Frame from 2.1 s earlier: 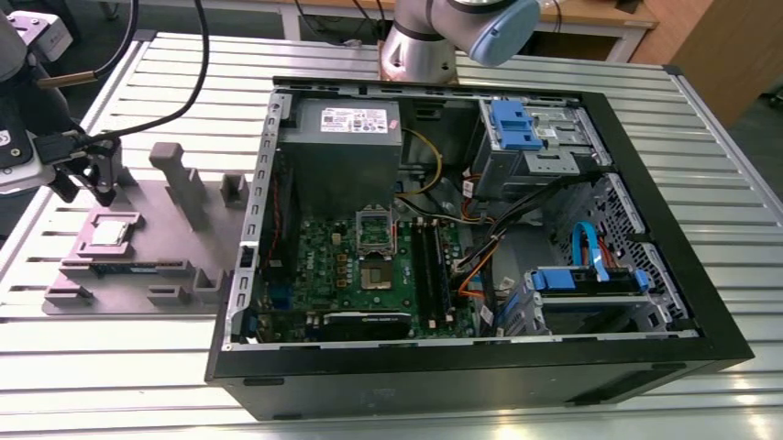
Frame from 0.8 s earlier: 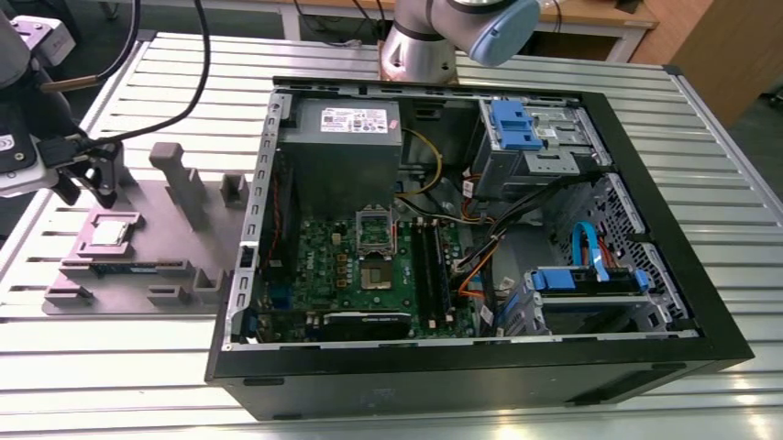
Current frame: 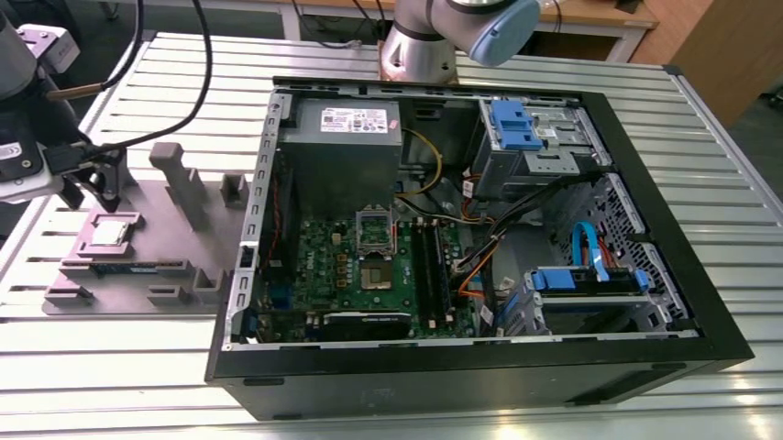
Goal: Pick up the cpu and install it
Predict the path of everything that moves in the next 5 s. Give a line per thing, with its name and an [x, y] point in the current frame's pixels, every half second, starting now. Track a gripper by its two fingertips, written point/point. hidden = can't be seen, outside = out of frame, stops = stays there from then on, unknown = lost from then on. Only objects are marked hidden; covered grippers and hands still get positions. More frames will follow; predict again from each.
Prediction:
gripper: [120, 219]/[87, 217] [123, 223]/[91, 221] [127, 227]/[95, 225] [129, 230]/[98, 228] [129, 230]/[98, 229] [131, 230]/[96, 228] [134, 230]/[92, 228] [135, 231]/[93, 230] [134, 233]/[92, 232] stops

